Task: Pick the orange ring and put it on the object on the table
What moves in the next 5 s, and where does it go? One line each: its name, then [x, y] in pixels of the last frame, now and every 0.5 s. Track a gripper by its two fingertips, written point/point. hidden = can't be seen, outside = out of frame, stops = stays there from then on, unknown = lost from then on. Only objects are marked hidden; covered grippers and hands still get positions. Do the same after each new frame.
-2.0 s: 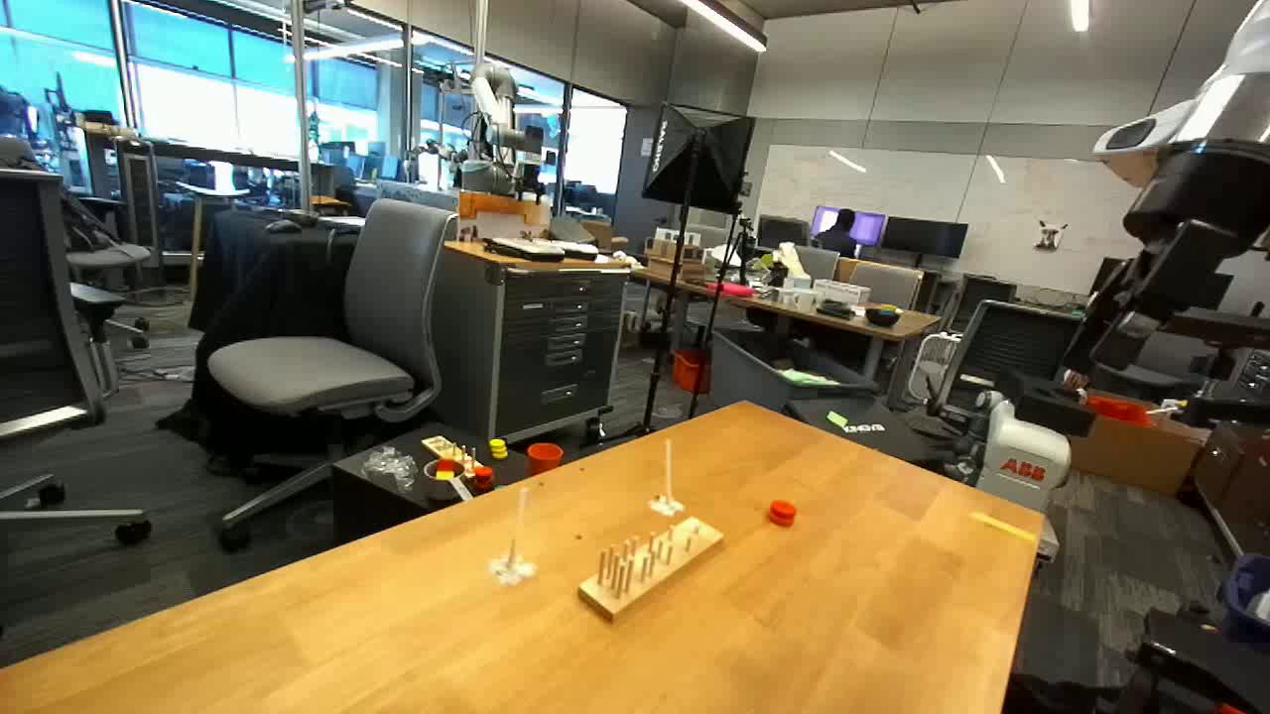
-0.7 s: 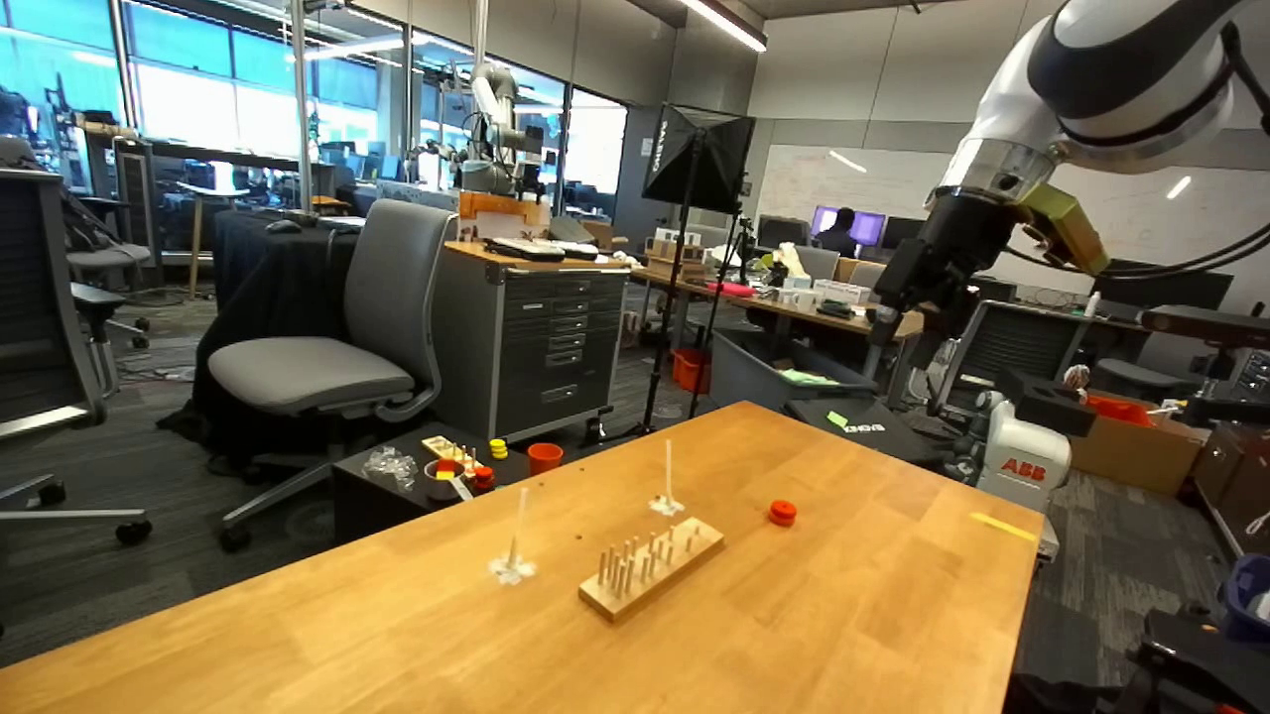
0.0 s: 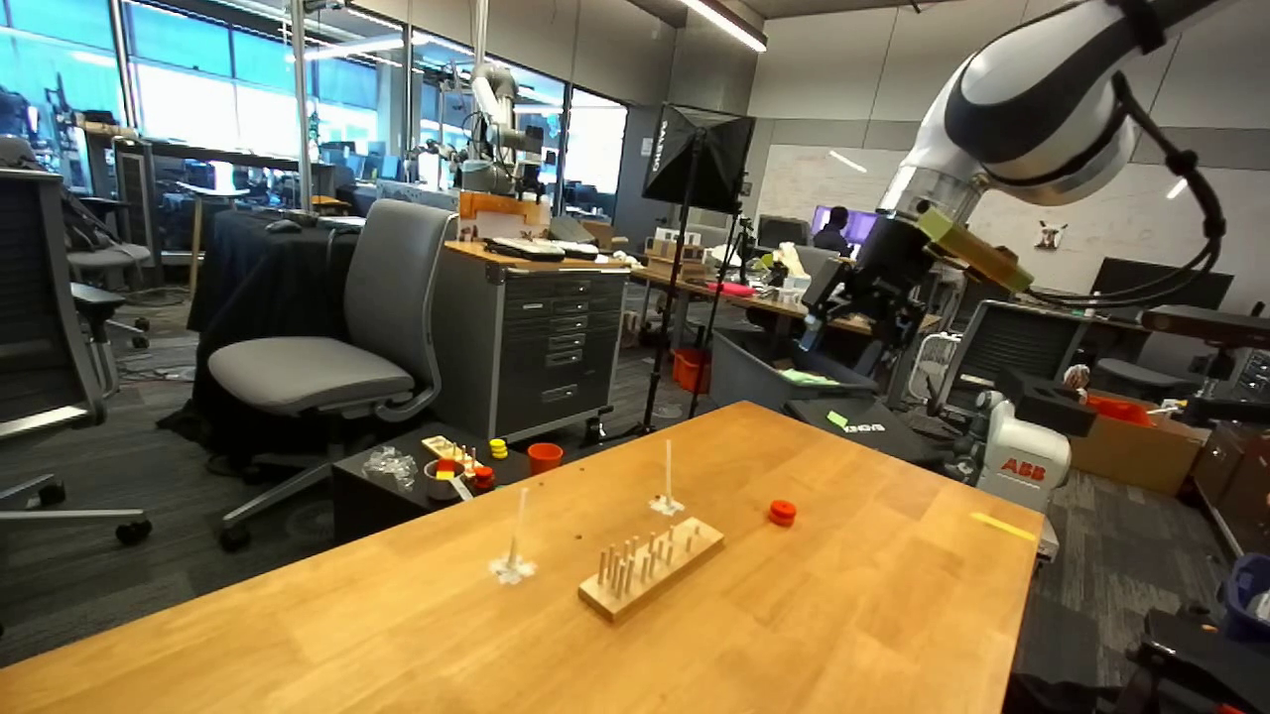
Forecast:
gripper: [860, 375]/[808, 354] [861, 405]/[802, 395] [865, 429]/[805, 422] [859, 437]/[799, 429] [842, 456]/[780, 450] [816, 474]/[756, 469] [819, 492]/[758, 491] [828, 499]/[768, 502] [829, 501]/[769, 505] [837, 500]/[778, 507] [860, 499]/[801, 507]

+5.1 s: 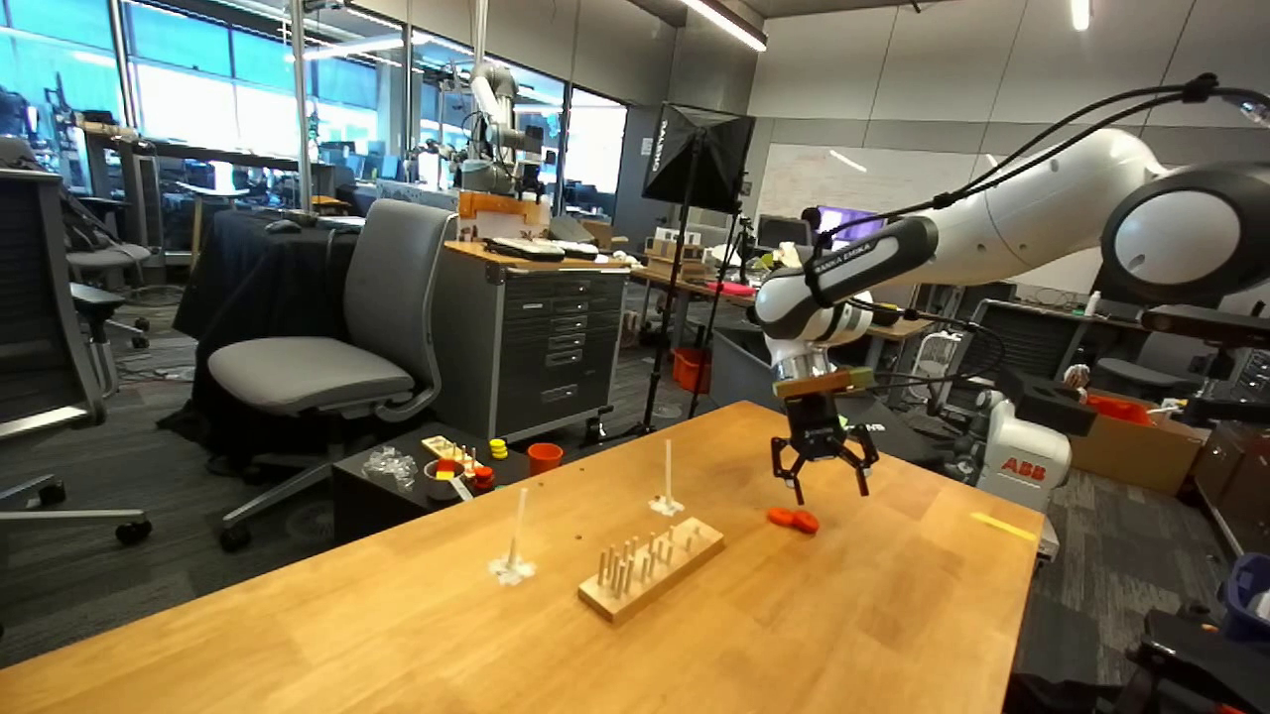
gripper: [866, 498]/[807, 507] [871, 493]/[813, 501] [843, 493]/[786, 499] [857, 502]/[801, 510] [863, 511]/[809, 518] [865, 511]/[811, 518] [862, 511]/[809, 516] [867, 511]/[815, 516] [867, 512]/[815, 518] [862, 498]/[808, 496] [869, 482]/[815, 478]

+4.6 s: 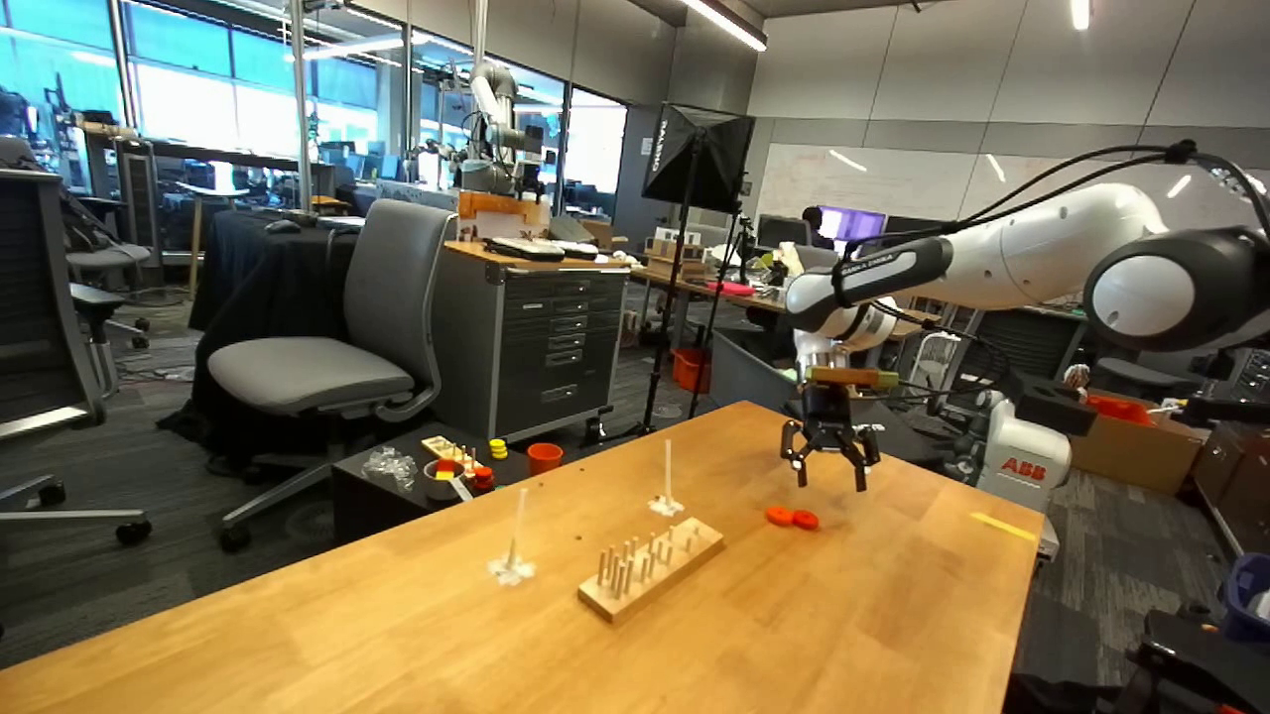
gripper: [863, 493]/[809, 490] [868, 480]/[815, 477] [838, 453]/[792, 460] [819, 454]/[775, 470] [800, 476]/[751, 482] [758, 505]/[711, 493] [763, 490]/[723, 463] [796, 476]/[757, 444] [814, 489]/[772, 470] [835, 486]/[798, 486] [854, 466]/[824, 481]

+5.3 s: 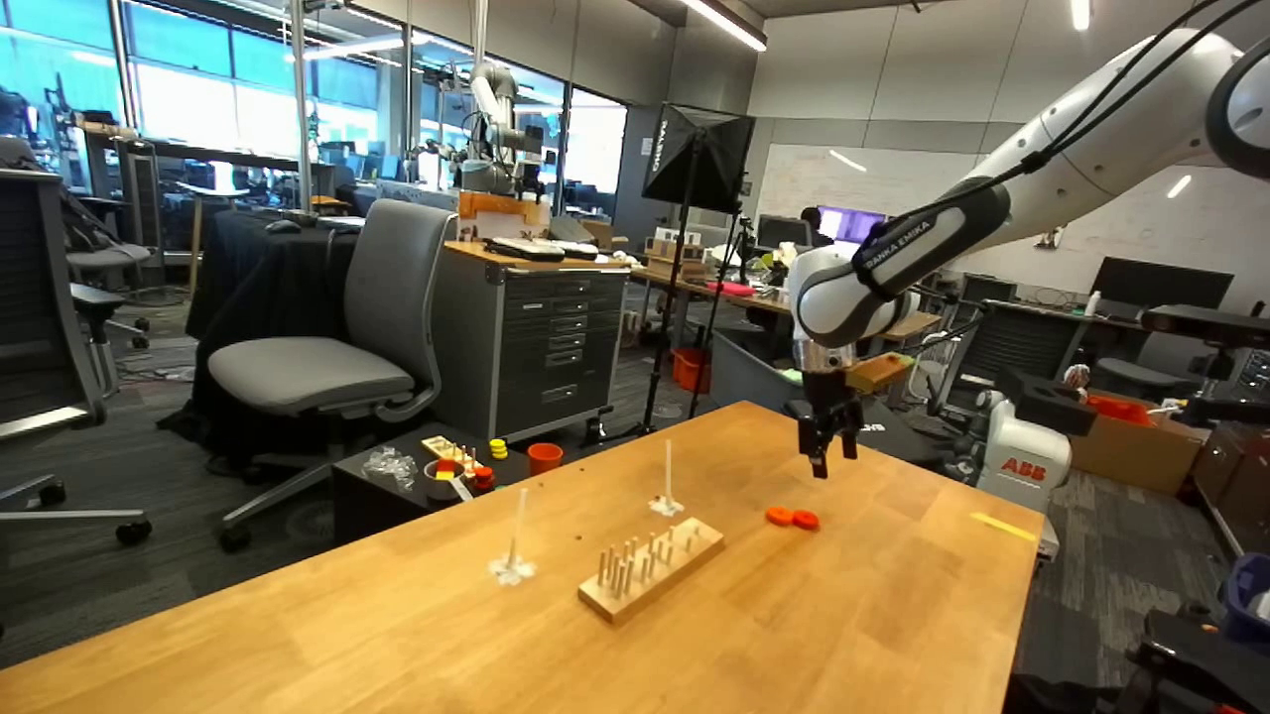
gripper: [851, 460]/[824, 479] [838, 432]/[819, 463] [824, 463]/[808, 495] [827, 461]/[812, 493] [820, 466]/[809, 499] [816, 477]/[809, 514] [814, 477]/[815, 515] [813, 485]/[818, 522] [808, 495]/[826, 531] stops

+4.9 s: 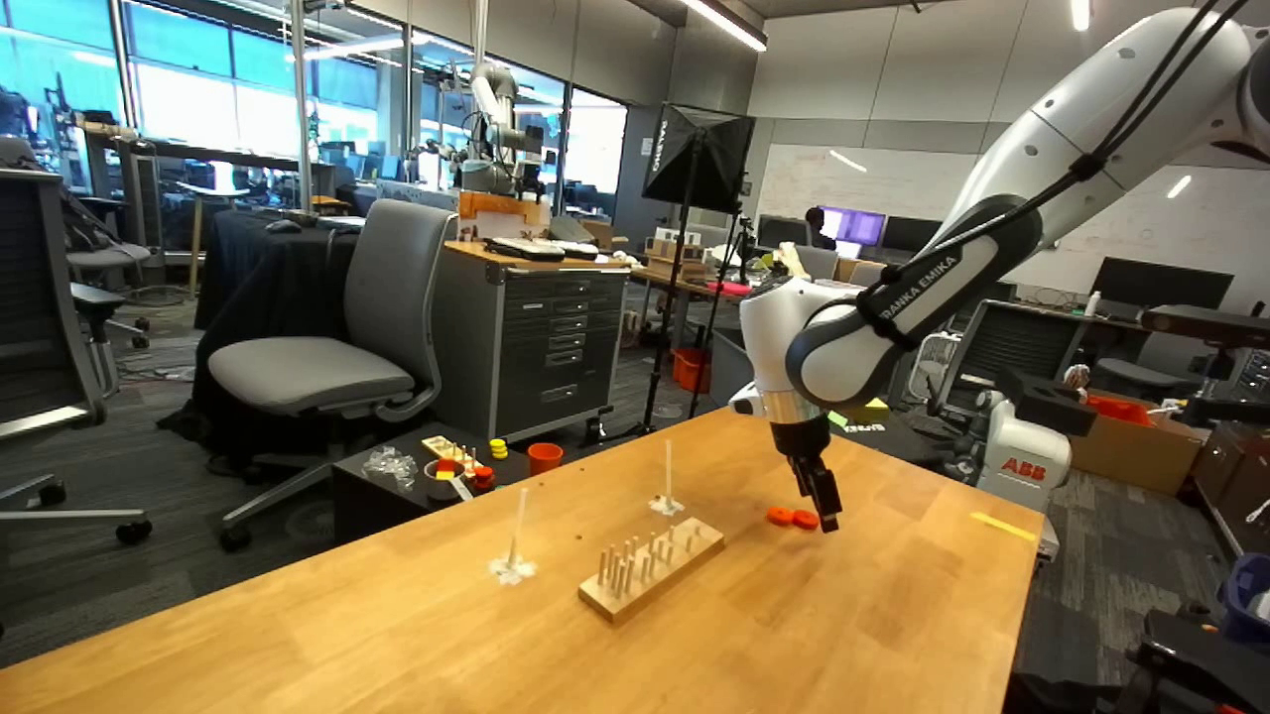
gripper: [808, 496]/[830, 529] [809, 499]/[830, 532] [802, 500]/[823, 534] [794, 495]/[812, 529] [780, 495]/[796, 528] [777, 500]/[790, 531] [785, 502]/[795, 531] stops

